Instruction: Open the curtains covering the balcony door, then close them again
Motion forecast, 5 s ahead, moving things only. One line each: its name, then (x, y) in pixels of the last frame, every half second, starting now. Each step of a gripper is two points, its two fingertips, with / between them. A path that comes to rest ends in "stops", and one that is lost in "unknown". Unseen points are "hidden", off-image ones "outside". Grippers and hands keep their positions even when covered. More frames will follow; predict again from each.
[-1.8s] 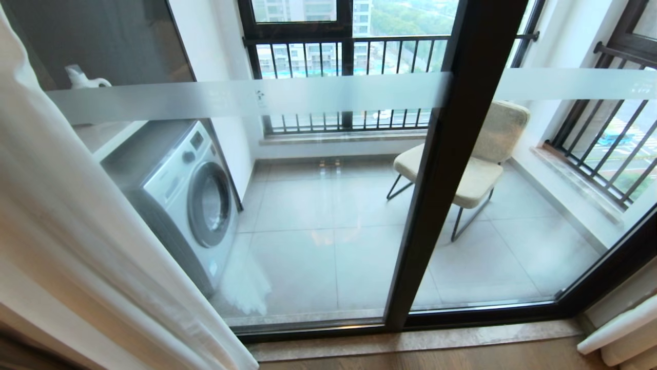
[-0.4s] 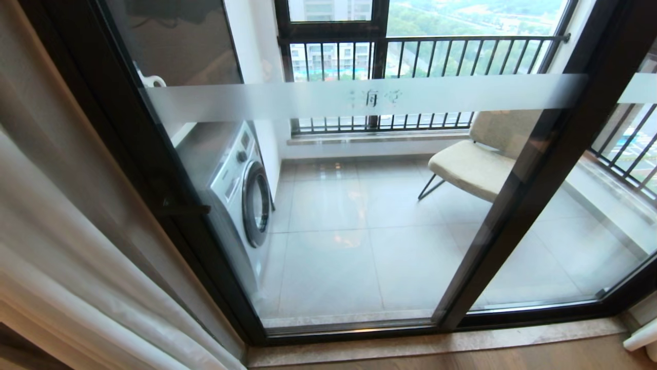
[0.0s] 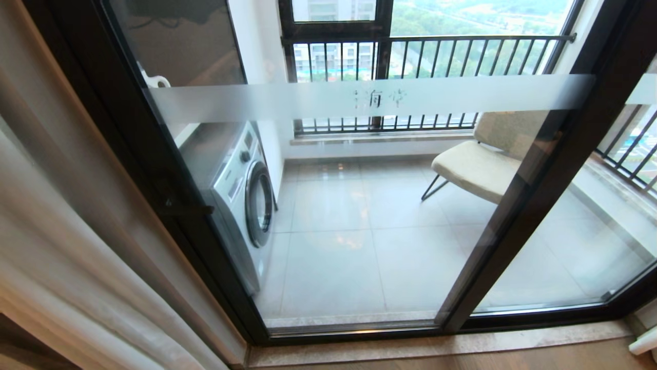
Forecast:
white sheer curtain: (56, 283) (54, 292) (50, 311) (40, 327) (37, 330) (40, 323) (47, 308) (51, 301) (50, 302) (51, 299) (53, 296)

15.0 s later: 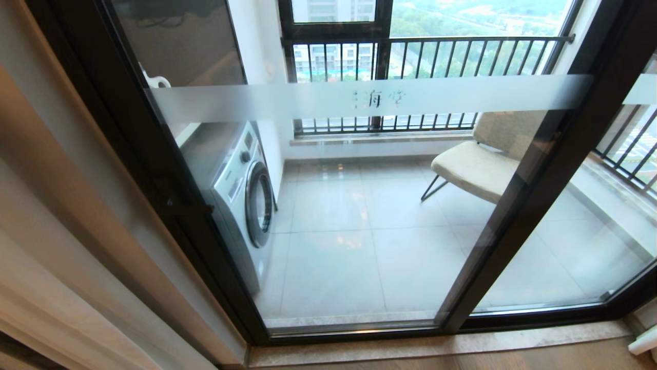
white sheer curtain: (53, 296) (54, 296) (55, 292) (58, 285) (60, 271) (69, 248) (84, 231) (93, 221) (87, 221) stops
robot gripper: outside outside outside outside outside outside outside (34, 21)/(30, 16) (36, 25)/(32, 20) (40, 28)/(35, 23) (49, 29)/(45, 24)

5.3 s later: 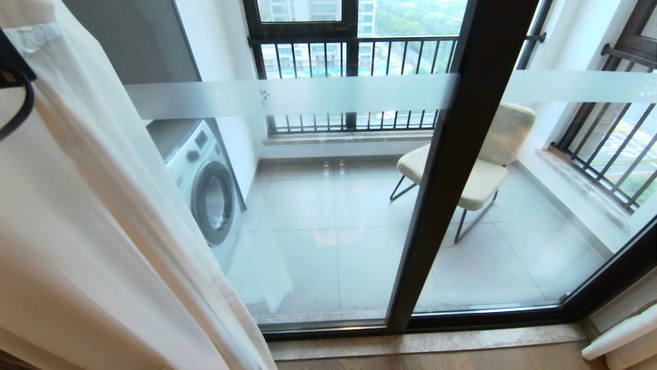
white sheer curtain: (92, 216) (100, 212) (105, 210) (107, 208) (110, 206) (114, 205) (117, 204) (120, 201) (122, 197) (137, 189) (161, 184)
robot gripper: (57, 30)/(53, 25) (75, 27)/(71, 22) (84, 28)/(80, 23) (88, 30)/(84, 24) (92, 31)/(88, 26) (95, 33)/(90, 27) (96, 34)/(92, 29) (117, 23)/(113, 19) (145, 8)/(141, 5) outside outside

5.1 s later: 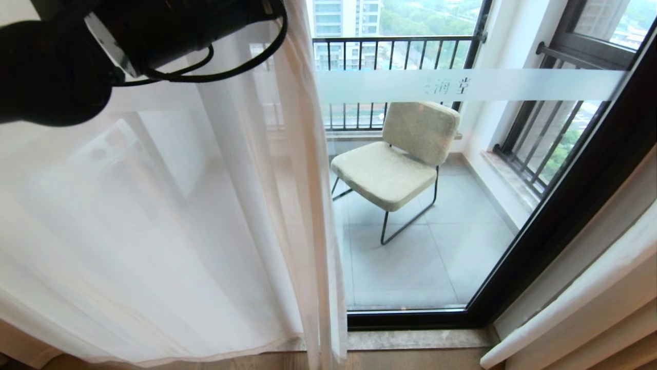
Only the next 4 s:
white sheer curtain: (164, 183) (185, 183) (189, 183) (166, 185) (140, 191) (120, 201) (103, 211) (92, 216) (87, 226)
robot gripper: outside outside outside outside outside outside (115, 0)/(87, 0) (60, 28)/(20, 2) outside

